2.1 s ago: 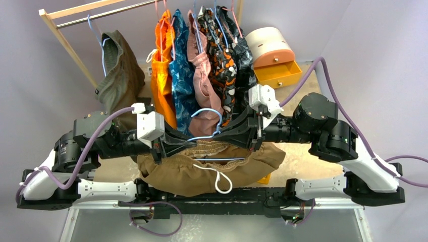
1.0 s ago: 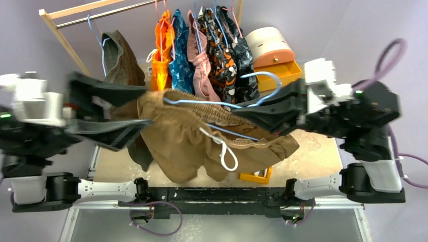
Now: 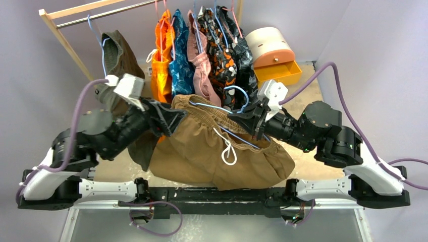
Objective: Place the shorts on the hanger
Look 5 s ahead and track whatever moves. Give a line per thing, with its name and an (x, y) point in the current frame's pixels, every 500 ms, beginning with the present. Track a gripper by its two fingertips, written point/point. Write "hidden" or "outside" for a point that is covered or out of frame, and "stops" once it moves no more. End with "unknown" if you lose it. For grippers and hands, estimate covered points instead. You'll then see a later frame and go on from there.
brown shorts with white drawstring: (217, 148) (217, 148) (217, 148) (216, 148) (215, 147) (213, 143) (217, 141) (221, 136) (221, 138) (212, 110) (212, 118)
light blue wire hanger: (230, 121) (229, 121) (228, 121) (226, 121) (225, 122) (227, 124) (231, 121) (237, 115) (237, 115) (262, 89) (267, 97)
robot's left gripper: (173, 104)/(187, 111) (178, 104)/(194, 106) (171, 99)/(186, 98) (176, 101)/(189, 101) (182, 102)/(183, 102) (196, 99)/(197, 99) (195, 105)/(196, 105) (203, 101)/(204, 101) (192, 99)/(202, 111) (97, 71)/(91, 90) (99, 66)/(99, 80)
robot's right gripper: (228, 113)/(229, 113) (226, 113)/(227, 113) (223, 114)/(224, 114) (222, 114)/(222, 114) (222, 114)/(222, 114) (219, 115)/(219, 114) (219, 113)/(220, 112) (232, 105)/(233, 105) (229, 105)/(229, 105) (244, 83)/(244, 83) (270, 86)/(270, 86)

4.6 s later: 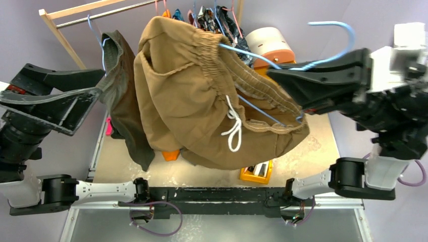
brown shorts with white drawstring: (209, 100) (213, 125) (218, 149) (220, 165) (218, 167) (223, 154) (227, 138) (223, 143) (220, 144) stops
light blue wire hanger: (271, 80) (266, 103) (270, 118) (257, 130) (241, 133) (247, 117) (237, 109) (225, 116) (221, 117) stops
robot's left gripper: (103, 69)/(101, 86) (99, 65)/(101, 79) (113, 70)/(119, 83) (119, 72)/(128, 84) (121, 73)/(131, 84) (123, 74)/(135, 85) (137, 81)/(153, 93) (148, 92)/(161, 109) (198, 119)/(208, 138) (229, 129)/(235, 150) (241, 144)/(245, 163)
robot's right gripper: (271, 67)/(271, 66) (251, 95)/(251, 94) (321, 120)/(321, 120) (230, 119)/(230, 119) (262, 143)/(262, 143) (234, 102)/(234, 102) (235, 94)/(235, 94) (209, 109)/(209, 109) (212, 104)/(212, 104) (207, 102)/(208, 102) (206, 101)/(206, 101)

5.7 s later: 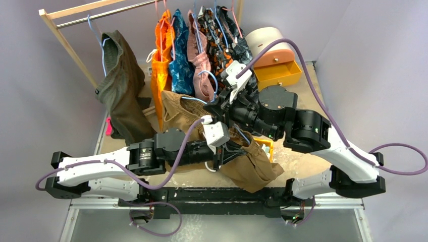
brown shorts with white drawstring: (217, 142) (216, 143) (221, 146) (228, 156) (229, 163) (227, 164) (226, 165) stops
light blue wire hanger: (217, 116) (216, 117) (229, 121) (239, 133) (237, 139) (230, 140) (227, 142) (226, 143) (224, 144) (222, 144) (222, 141)
robot's left gripper: (247, 150)/(247, 150) (238, 135)/(245, 152) (195, 123)/(194, 151) (168, 105)/(175, 129) (192, 123)/(198, 140) (195, 113)/(202, 139) (212, 127)/(216, 146) (215, 138)/(215, 139) (212, 136)/(213, 137) (211, 136)/(211, 137) (206, 132)/(207, 132)
robot's right gripper: (204, 104)/(204, 104) (204, 105)/(204, 105) (221, 110)/(221, 110) (237, 126)/(237, 126) (233, 133)/(233, 133) (224, 134)/(224, 134) (220, 137)/(220, 137) (220, 139)/(220, 139) (218, 142)/(219, 138) (217, 143)/(217, 138) (220, 139)/(221, 131)

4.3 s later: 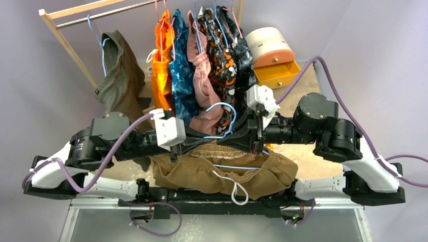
brown shorts with white drawstring: (225, 168) (224, 167) (223, 166) (223, 165) (223, 165) (223, 167) (225, 167) (226, 164) (225, 160) (223, 158) (210, 154)
light blue wire hanger: (223, 144) (222, 142) (221, 140) (222, 139) (224, 140) (224, 143) (229, 142) (232, 136) (234, 128) (228, 123) (206, 115)
robot's left gripper: (211, 136)/(211, 137) (208, 132)/(208, 133) (207, 131)/(208, 132) (209, 134)/(209, 134) (212, 135)/(213, 136) (212, 134)/(212, 135) (212, 132)/(213, 137) (149, 91)/(155, 116) (103, 71)/(108, 92) (153, 84)/(169, 94) (122, 81)/(138, 81)
robot's right gripper: (217, 141)/(217, 140) (221, 138)/(221, 133) (217, 140)/(217, 128) (216, 132)/(216, 131) (210, 131)/(210, 129) (211, 134)/(212, 131) (213, 135)/(213, 134) (272, 103)/(272, 103) (245, 105)/(245, 104) (211, 118)/(211, 118) (187, 97)/(187, 97)

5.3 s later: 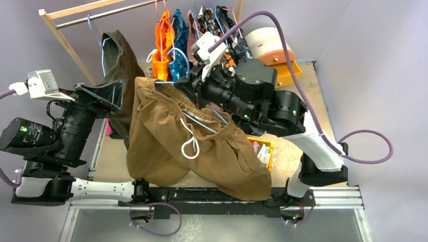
brown shorts with white drawstring: (191, 141) (188, 133) (178, 123) (178, 113) (187, 111) (182, 111) (177, 106) (172, 101) (168, 96) (165, 94) (165, 94)
light blue wire hanger: (189, 98) (182, 85) (168, 74) (179, 62) (187, 59) (168, 60) (163, 55) (159, 51) (155, 48) (153, 46) (157, 49)
orange shorts: (165, 84) (165, 83) (167, 78) (170, 75) stops
robot's left gripper: (109, 81)/(123, 79) (108, 83)/(122, 81) (105, 92)/(117, 89) (105, 97)/(117, 95) (107, 98)/(120, 96) (111, 100)/(124, 97) (113, 102)/(126, 100) (115, 105)/(127, 103) (118, 106)/(130, 105) (122, 107)/(134, 106) (130, 100)/(147, 101)
robot's right gripper: (176, 81)/(176, 81) (170, 66)/(170, 66) (157, 54)/(157, 54) (173, 43)/(173, 43) (185, 40)/(185, 40) (154, 46)/(154, 46) (157, 37)/(158, 37) (152, 25)/(152, 25) (149, 31)/(150, 31) (148, 25)/(149, 25) (150, 35)/(151, 35)

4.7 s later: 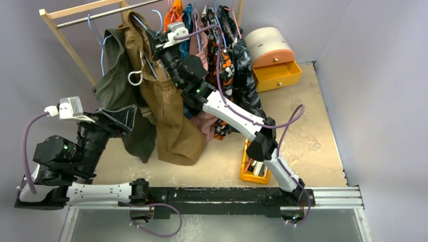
brown shorts with white drawstring: (164, 93) (166, 95) (174, 105) (185, 114) (195, 118) (198, 118) (195, 119) (195, 120) (191, 118) (189, 119) (188, 122)
light blue wire hanger: (152, 46) (160, 50) (168, 60) (182, 70) (199, 78) (202, 78) (201, 77) (198, 76) (193, 75) (185, 79) (182, 87)
robot's left gripper: (122, 106)/(136, 105) (137, 98)/(156, 101) (154, 95)/(178, 99) (163, 80)/(188, 84) (171, 87)/(192, 90) (193, 98)/(209, 102) (203, 96)/(217, 101) (211, 98)/(213, 98) (204, 98)/(205, 98) (195, 104)/(196, 104) (191, 116)/(191, 116)
robot's right gripper: (147, 29)/(148, 29) (155, 31)/(155, 31) (163, 46)/(163, 46) (174, 56)/(175, 56) (196, 62)/(196, 62) (200, 59)/(201, 59) (198, 59)/(198, 59) (194, 61)/(194, 61) (189, 63)/(194, 62) (191, 78)/(205, 69) (189, 80)/(203, 70)

